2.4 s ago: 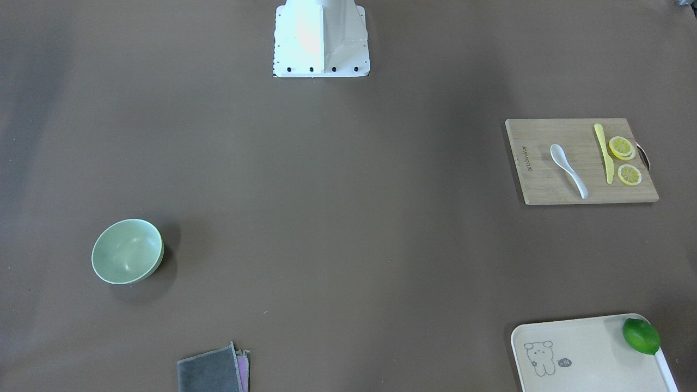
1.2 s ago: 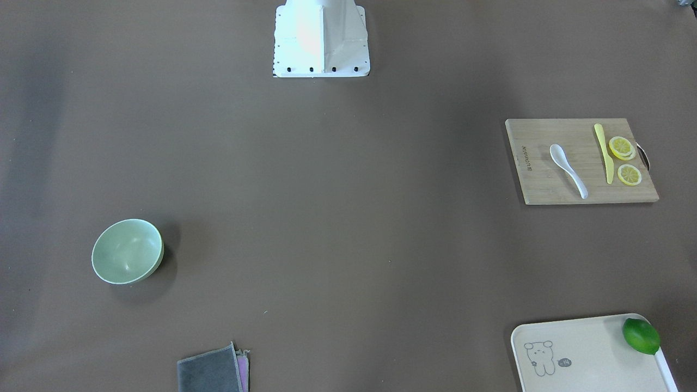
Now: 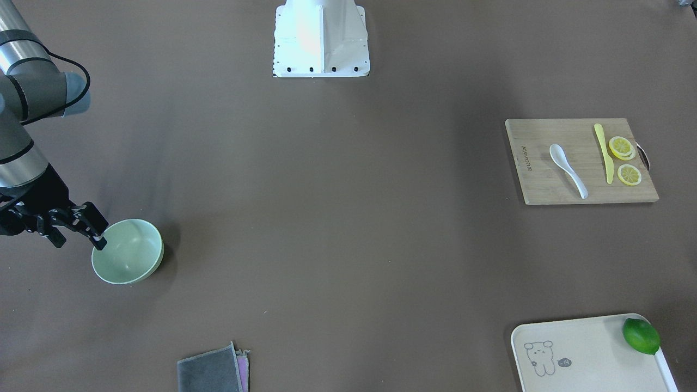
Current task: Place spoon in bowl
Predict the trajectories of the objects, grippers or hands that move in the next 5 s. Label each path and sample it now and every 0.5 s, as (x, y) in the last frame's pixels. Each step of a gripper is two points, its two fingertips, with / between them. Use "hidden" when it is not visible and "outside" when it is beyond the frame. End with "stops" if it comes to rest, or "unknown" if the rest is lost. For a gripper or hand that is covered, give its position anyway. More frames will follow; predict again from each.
pale green bowl: (127, 252) (135, 247) (148, 241) (244, 207) (328, 178) (340, 173) stops
robot's left gripper: outside outside outside outside outside outside (692, 137)/(660, 133) (634, 150)/(606, 155) (603, 170)/(575, 177) (592, 182)/(569, 188) (585, 183)/(567, 188)
robot's right gripper: (104, 246)/(65, 245) (118, 250)/(93, 247) (122, 242)/(121, 242) (212, 218)/(210, 218) (306, 171)/(304, 170) (323, 169)/(310, 165) (292, 170)/(249, 165) (142, 170)/(92, 171) (9, 160)/outside outside outside

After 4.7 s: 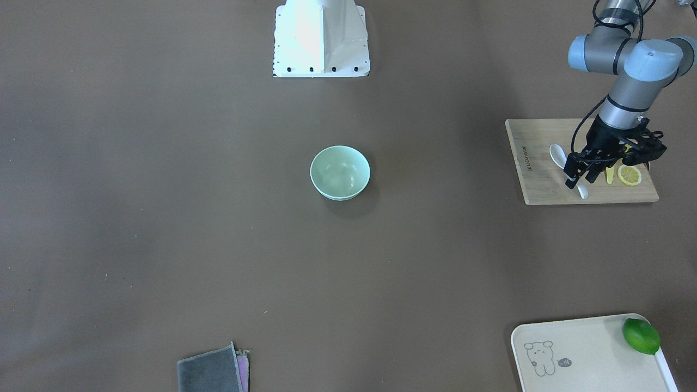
white soup spoon: (567, 169) (564, 168) (555, 167) (472, 177) (388, 186) (357, 186) (345, 185) stops
robot's left gripper: (588, 183)/(568, 188) (581, 184)/(568, 188) (568, 184)/(563, 185) (495, 199)/(490, 200) (394, 203)/(389, 205) (368, 199)/(360, 202) (370, 183)/(341, 192) (434, 168)/(397, 174) (603, 152)/(554, 154) outside/(684, 127) outside

